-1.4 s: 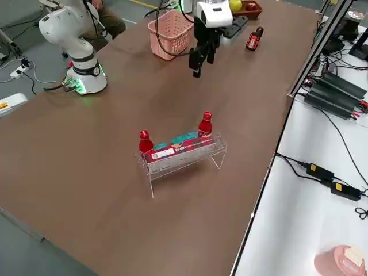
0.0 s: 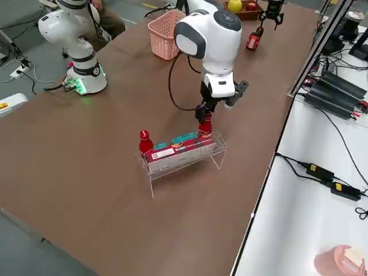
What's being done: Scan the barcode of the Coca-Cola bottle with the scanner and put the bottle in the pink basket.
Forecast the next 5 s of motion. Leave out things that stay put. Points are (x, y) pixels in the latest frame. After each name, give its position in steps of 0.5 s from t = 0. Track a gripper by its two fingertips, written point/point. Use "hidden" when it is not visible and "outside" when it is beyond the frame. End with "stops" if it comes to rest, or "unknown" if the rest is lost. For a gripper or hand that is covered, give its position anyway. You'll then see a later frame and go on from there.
red Coca-Cola bottle: (205, 130) (205, 130) (205, 130) (205, 129) (206, 128) (208, 103) (209, 79) (219, 67) (228, 54) (238, 41) (240, 39)
red and black barcode scanner: (255, 39) (255, 39) (255, 39) (255, 39) (255, 39) (255, 39) (256, 39) (259, 34) (262, 30) (265, 26) (264, 25)
left gripper: (202, 122)/(210, 112) (202, 123)/(210, 114) (203, 123)/(209, 116) (204, 123)/(208, 117) (205, 121)/(209, 116) (207, 95)/(212, 89) (209, 68)/(214, 62) (217, 57)/(222, 52) (225, 47)/(230, 42) (233, 36)/(238, 32) (235, 35)/(240, 31)
right gripper: (261, 28)/(275, 30) (258, 30)/(272, 32) (255, 32)/(269, 34) (253, 33)/(267, 36) (253, 34)/(266, 37) (254, 34)/(265, 37) (255, 34)/(264, 36) (258, 30)/(267, 32) (261, 25)/(270, 29) (264, 21)/(273, 25) (263, 22)/(271, 25)

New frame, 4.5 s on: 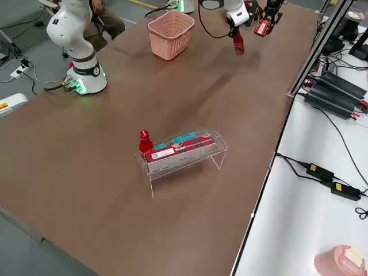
red Coca-Cola bottle: (238, 41) (240, 39) (242, 38) (244, 36) (242, 32) (241, 31) (241, 31) (237, 21) (206, 13) (186, 11) (184, 18)
left gripper: (233, 36)/(238, 32) (235, 35)/(240, 31) (237, 34)/(241, 30) (238, 33)/(243, 29) (236, 29)/(241, 24) (235, 28)/(241, 24) (235, 28)/(240, 24) (232, 17)/(237, 13) outside outside outside

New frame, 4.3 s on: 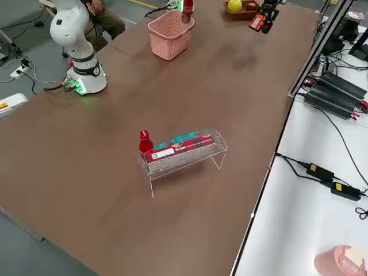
red Coca-Cola bottle: (187, 9) (185, 15) (182, 21) (182, 26) (183, 29) (181, 31) (180, 33) stops
red and black barcode scanner: (261, 23) (261, 27) (260, 31) (259, 35) stops
left gripper: outside outside outside (182, 17)/(184, 13) (183, 19)/(187, 16) (186, 17)/(194, 13) (189, 15)/(202, 10) (187, 20)/(203, 13) (183, 29)/(200, 19) (180, 32)/(197, 20) (178, 27)/(195, 16)
right gripper: (262, 21)/(270, 24) (260, 24)/(268, 26) (259, 27)/(267, 29) (256, 30)/(265, 32) (255, 32)/(263, 34) (257, 31)/(266, 33) (259, 30)/(269, 32) (262, 22)/(274, 24) (266, 9)/(279, 12) (269, 1)/(283, 4) outside

